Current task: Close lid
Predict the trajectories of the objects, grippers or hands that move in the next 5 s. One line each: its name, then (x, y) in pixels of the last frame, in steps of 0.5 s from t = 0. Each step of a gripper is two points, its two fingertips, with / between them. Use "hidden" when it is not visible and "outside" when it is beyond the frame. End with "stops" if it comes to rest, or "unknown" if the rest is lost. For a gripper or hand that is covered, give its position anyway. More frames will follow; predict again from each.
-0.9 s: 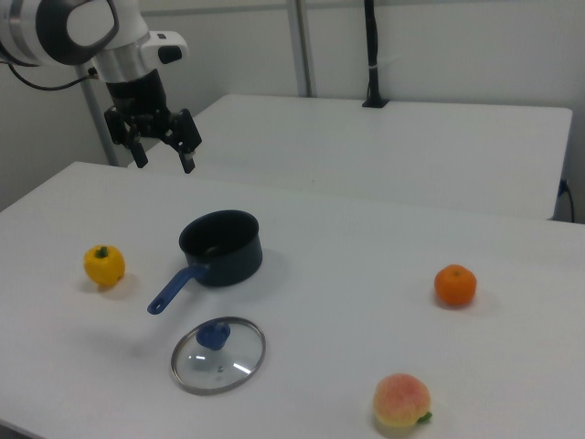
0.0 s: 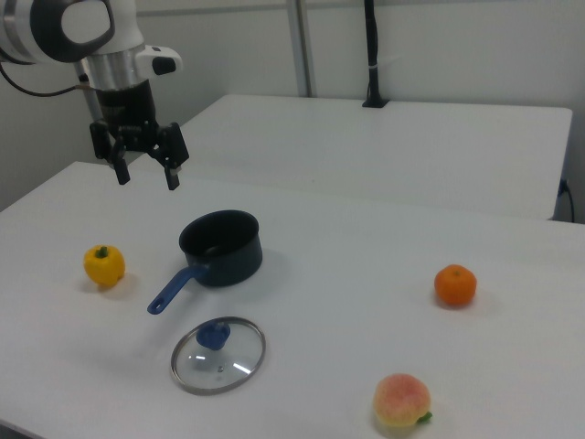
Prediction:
glass lid with blue knob: (218, 355) (218, 355) (218, 355) (218, 355) (217, 355) (216, 355) (222, 333) (228, 296) (214, 254) (202, 218) (210, 224)
gripper: (174, 187)/(129, 183) (163, 251)/(112, 246) (185, 306)/(136, 301) (229, 324)/(183, 318) (240, 335)/(196, 330) (229, 343)/(199, 339) (235, 337)/(204, 333) (249, 279)/(216, 275) (230, 220)/(198, 215) (214, 208)/(187, 203) (222, 215)/(195, 212)

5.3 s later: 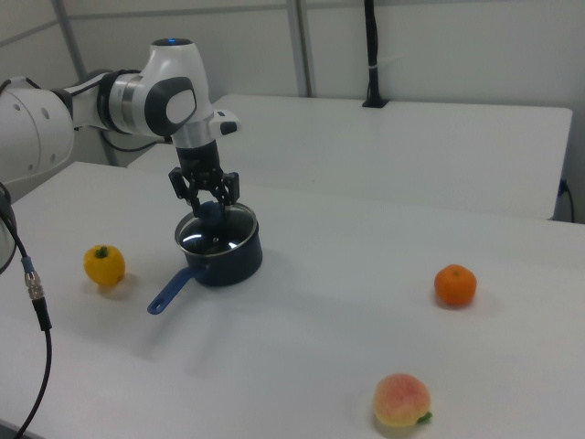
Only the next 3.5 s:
gripper: (226, 219)/(200, 216) (230, 219)/(204, 217) (228, 221)/(203, 219) (229, 221)/(203, 219) (232, 220)/(206, 219) (235, 208)/(198, 208) (209, 171)/(173, 164) (156, 154)/(121, 138)

